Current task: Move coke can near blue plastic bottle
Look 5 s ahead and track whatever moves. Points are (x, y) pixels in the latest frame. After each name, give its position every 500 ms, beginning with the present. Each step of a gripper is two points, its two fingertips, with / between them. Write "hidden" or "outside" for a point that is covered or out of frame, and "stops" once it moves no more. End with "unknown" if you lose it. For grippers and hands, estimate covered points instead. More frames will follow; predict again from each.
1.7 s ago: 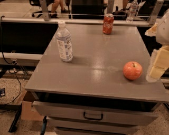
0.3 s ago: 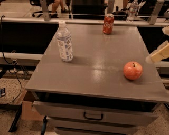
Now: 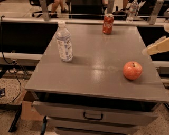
robot gripper with cream fingers: (144, 52)/(165, 27) (141, 50)/(164, 27) (135, 47)/(158, 27) (126, 43)/(149, 26) (118, 39)/(140, 25) (112, 36)/(134, 23) (110, 35)/(133, 23) (107, 33)/(130, 22) (104, 32)/(126, 22) (103, 31)/(122, 22) (102, 29)/(116, 22)

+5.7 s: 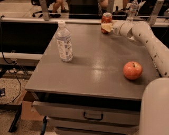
red coke can: (106, 23) (110, 21) (111, 20) (107, 24) (106, 25) (106, 26) (103, 28) (95, 33) (90, 36) (86, 40) (83, 44)
robot gripper with cream fingers: (102, 26)/(109, 22) (105, 24)/(111, 20) (106, 23)/(112, 19) (103, 27)/(109, 23) (102, 29)/(108, 24) (102, 29)/(107, 24) (99, 32)/(105, 26) (92, 37)/(97, 31) (86, 41)/(91, 35) (83, 45)/(88, 38) (79, 49)/(84, 41)

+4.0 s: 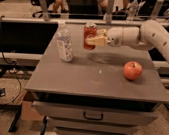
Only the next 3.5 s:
red coke can: (90, 36) (86, 40) (83, 44) (80, 47) (80, 49) stops
robot gripper with cream fingers: (86, 41)/(91, 35) (83, 45)/(88, 38) (79, 49)/(84, 41) (77, 52)/(81, 45) (78, 58)/(82, 43) (81, 61)/(87, 39) (91, 56)/(102, 32) (100, 49)/(113, 23)

